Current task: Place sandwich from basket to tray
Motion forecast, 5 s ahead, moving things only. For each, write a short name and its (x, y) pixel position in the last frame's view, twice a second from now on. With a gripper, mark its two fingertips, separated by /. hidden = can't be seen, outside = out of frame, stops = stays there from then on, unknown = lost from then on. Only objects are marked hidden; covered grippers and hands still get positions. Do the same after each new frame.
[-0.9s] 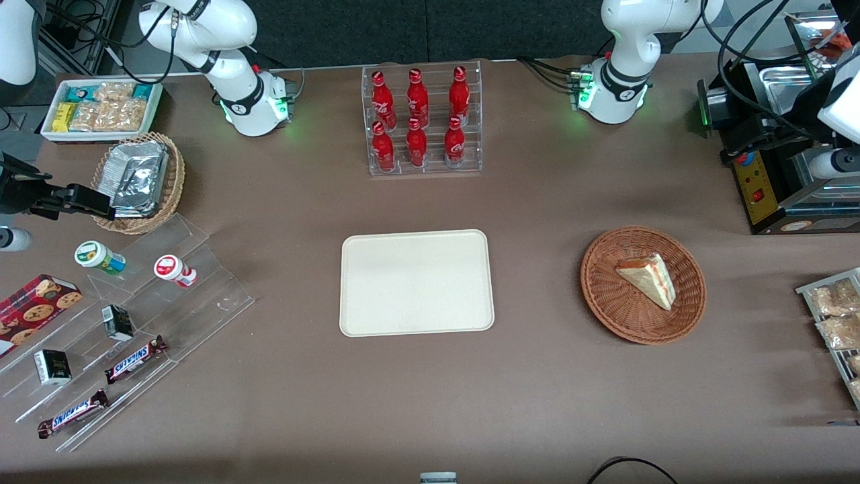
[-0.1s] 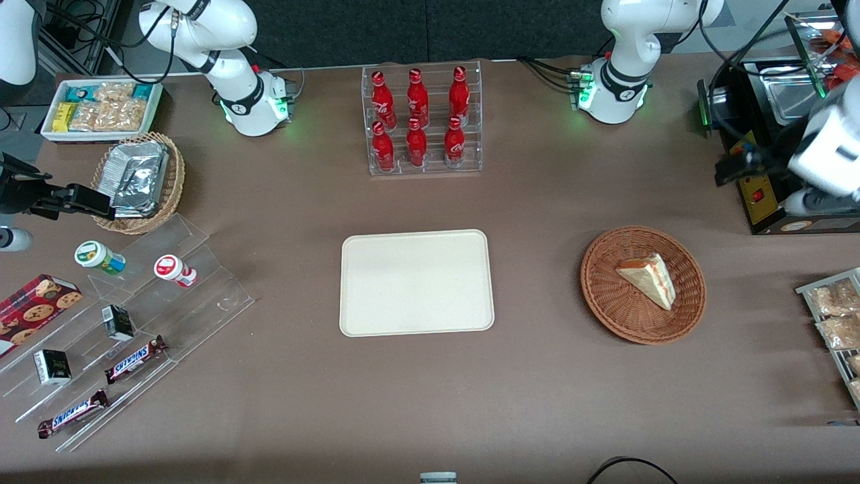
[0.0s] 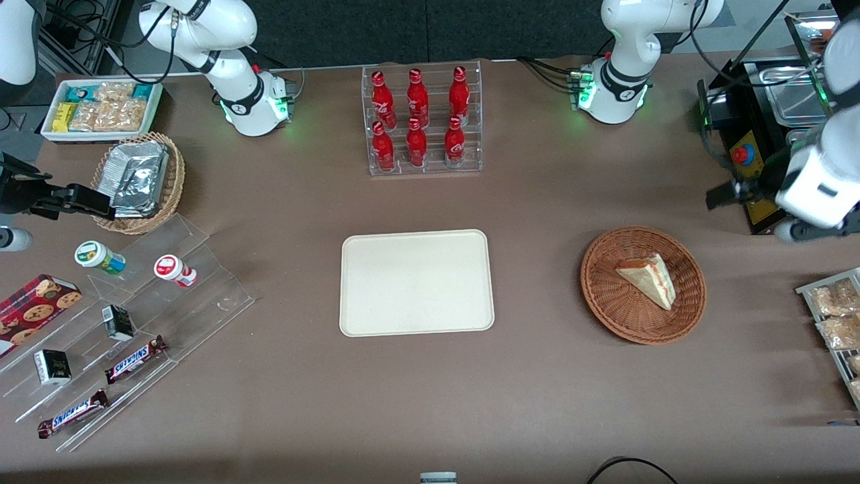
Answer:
triangular sandwich: (649, 278) (649, 278) (649, 278) (649, 278) (649, 278) (632, 273) (611, 266) (561, 269) (487, 276) (444, 274) (433, 275)
gripper: (711, 203)/(762, 192) (677, 259)/(707, 234) (657, 280)/(678, 251) (647, 279)/(666, 251) (641, 281)/(660, 253) (645, 276)/(653, 264) (636, 254)/(641, 250) (551, 247)/(557, 243) (473, 255)/(479, 252) (433, 253)/(439, 252) (430, 256)/(436, 255)

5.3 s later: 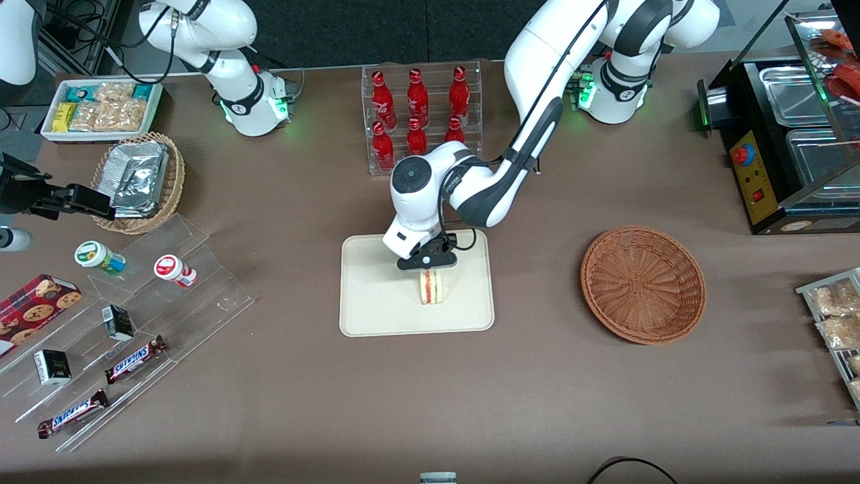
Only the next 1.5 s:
gripper: (425, 260)/(436, 259) (411, 264)/(448, 257) (487, 251)/(529, 231) (604, 224)/(652, 202)

